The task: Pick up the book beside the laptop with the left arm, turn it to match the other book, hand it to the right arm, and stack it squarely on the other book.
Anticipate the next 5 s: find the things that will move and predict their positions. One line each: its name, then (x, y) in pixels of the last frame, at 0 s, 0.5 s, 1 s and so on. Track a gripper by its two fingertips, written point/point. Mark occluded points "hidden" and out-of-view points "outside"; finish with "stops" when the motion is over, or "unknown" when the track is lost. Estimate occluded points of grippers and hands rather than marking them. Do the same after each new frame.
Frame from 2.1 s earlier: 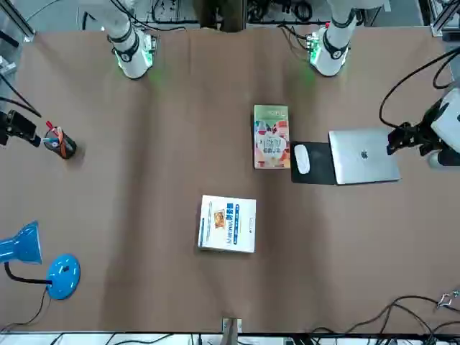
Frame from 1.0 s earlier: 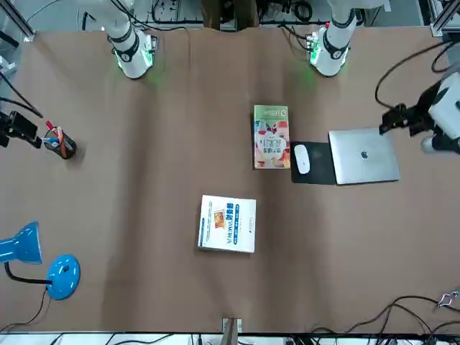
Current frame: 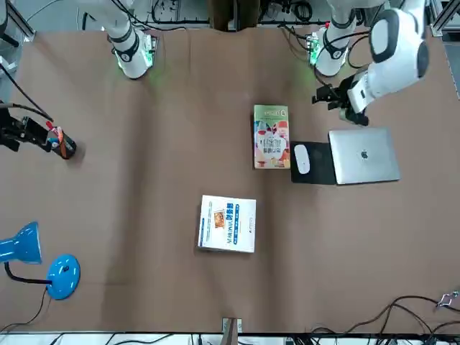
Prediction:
colorful book with green band: (272, 137) (272, 137) (272, 137) (272, 137) (272, 137) (270, 139) (266, 145) (266, 159) (268, 171) (268, 177) (275, 166)
left gripper: (49, 152)/(52, 145) (48, 152)/(51, 145) (48, 153)/(51, 145) (50, 154)/(53, 146) (51, 154)/(54, 147) (50, 154)/(53, 147) (51, 155)/(54, 148) (56, 156)/(58, 148) (73, 155)/(76, 146) (110, 160)/(111, 149) (132, 162)/(133, 151)
right gripper: (313, 103)/(318, 94) (300, 111)/(305, 104) (288, 115)/(293, 113) (280, 115)/(286, 117) (278, 117)/(283, 119) (277, 123)/(282, 123) (277, 130)/(282, 129) (280, 142)/(285, 139) (285, 155)/(289, 151) (285, 161)/(290, 157) (295, 154)/(299, 149)

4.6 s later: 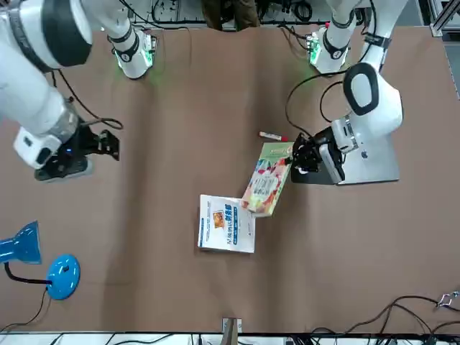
colorful book with green band: (267, 178) (277, 163) (270, 183) (255, 190) (239, 198) (239, 207) (235, 218) (234, 220) (233, 216) (231, 213) (230, 212)
left gripper: (118, 161)/(119, 149) (135, 162)/(137, 152) (140, 183)/(142, 172) (142, 190)/(144, 179) (143, 197)/(145, 185) stops
right gripper: (285, 162)/(290, 157) (297, 152)/(301, 147) (290, 175)/(294, 171) (272, 187)/(277, 184) (255, 199)/(259, 197) (254, 209)/(258, 206) (251, 220)/(256, 217) (250, 226)/(255, 221) (249, 225)/(254, 221) (247, 224)/(251, 219) (245, 225)/(250, 220)

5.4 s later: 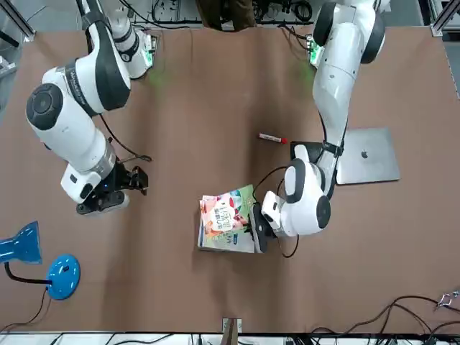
colorful book with green band: (229, 212) (230, 214) (230, 216) (230, 216) (230, 216) (230, 216) (230, 216) (230, 216) (230, 216) (230, 217) (225, 222)
left gripper: (145, 196)/(147, 184) (144, 196)/(146, 184) (145, 196)/(147, 185) (164, 204)/(168, 191) (196, 222)/(204, 206) (212, 242)/(219, 226) (224, 250)/(232, 235) (232, 242)/(239, 226) (239, 234)/(247, 218) (239, 234)/(247, 218) (232, 243)/(240, 227)
right gripper: (244, 226)/(248, 221) (244, 227)/(250, 215) (246, 227)/(251, 209) (264, 219)/(268, 204) (299, 207)/(305, 193) (334, 183)/(338, 168) (357, 163)/(359, 147) (363, 150)/(365, 133) (369, 136)/(370, 119) (378, 142)/(379, 124) (378, 142)/(379, 124)

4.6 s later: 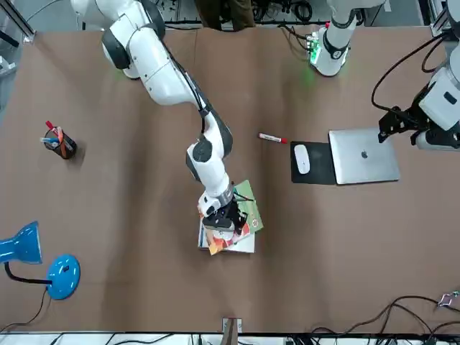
left gripper: (239, 235)/(247, 218) (230, 245)/(238, 229) (229, 247)/(236, 231) (231, 247)/(238, 231) (217, 243)/(225, 229) (204, 239)/(211, 227) (206, 220)/(213, 208) (210, 214)/(216, 203) (213, 210)/(218, 200) (216, 207)/(222, 196) (223, 215)/(232, 197)

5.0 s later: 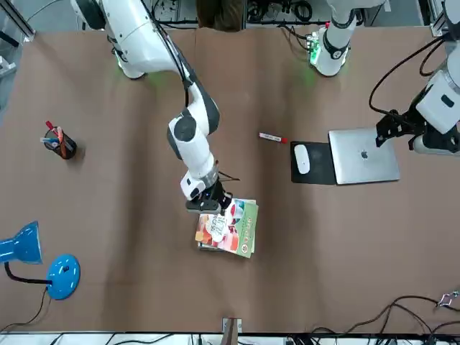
left gripper: (223, 215)/(232, 197) (237, 220)/(246, 203) (246, 222)/(255, 204) (250, 221)/(258, 203) (252, 219)/(260, 200) (252, 218)/(260, 198) (250, 216)/(258, 196) (250, 216)/(258, 195) (249, 215)/(257, 195) (249, 214)/(258, 194) (245, 214)/(254, 194)

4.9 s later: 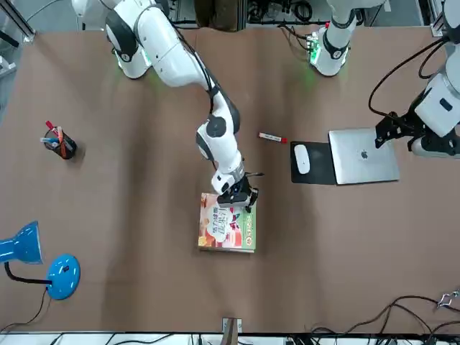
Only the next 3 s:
left gripper: (249, 213)/(258, 193) (231, 218)/(239, 198) (213, 223)/(220, 203) (168, 211)/(174, 189) (106, 188)/(110, 163) (62, 162)/(67, 145) (41, 151)/(46, 141)

